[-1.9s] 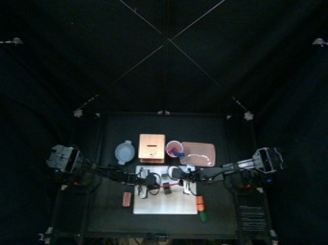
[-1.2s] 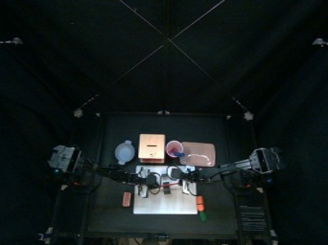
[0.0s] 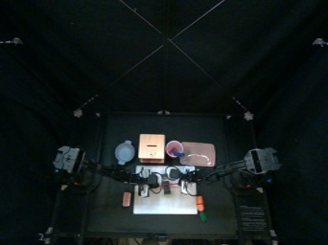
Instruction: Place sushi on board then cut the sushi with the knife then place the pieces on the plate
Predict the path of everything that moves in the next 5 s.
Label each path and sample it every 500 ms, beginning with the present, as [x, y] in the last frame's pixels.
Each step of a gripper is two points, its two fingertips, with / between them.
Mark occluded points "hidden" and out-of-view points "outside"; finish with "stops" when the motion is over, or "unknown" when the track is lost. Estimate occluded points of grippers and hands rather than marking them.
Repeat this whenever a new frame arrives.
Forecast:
red plastic knife: [171, 185] [171, 184] [171, 184] [171, 187] [171, 188] [171, 189] [171, 190] [171, 192] [171, 193] [171, 192] [172, 191]
robot's left gripper: [159, 184]/[158, 191] [159, 183]/[158, 189] [159, 182]/[158, 189] [159, 186]/[157, 193] [158, 188]/[157, 194] [158, 188]/[157, 194] [158, 188]/[157, 195] [158, 189]/[157, 195] [158, 193]/[157, 199] [159, 192]/[157, 199] [160, 188]/[158, 195]
robot's right gripper: [183, 182]/[183, 182] [183, 181]/[183, 181] [182, 180]/[182, 179] [183, 184]/[183, 183] [183, 186]/[183, 185] [183, 187]/[183, 186] [184, 187]/[184, 186] [184, 189]/[184, 188] [184, 193]/[184, 192] [183, 192]/[183, 191] [183, 190]/[183, 189]

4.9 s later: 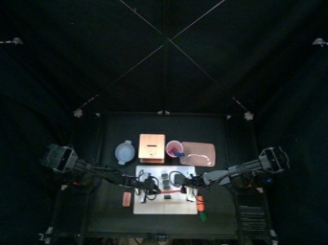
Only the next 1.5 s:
red plastic knife: [172, 191] [174, 188] [176, 185] [178, 183]
robot's left gripper: [160, 189]/[158, 197] [161, 184]/[159, 194] [162, 179]/[160, 192] [165, 170]/[163, 182]
robot's right gripper: [183, 190]/[183, 190] [183, 189]/[183, 188] [185, 188]/[185, 187] [194, 185]/[195, 184]

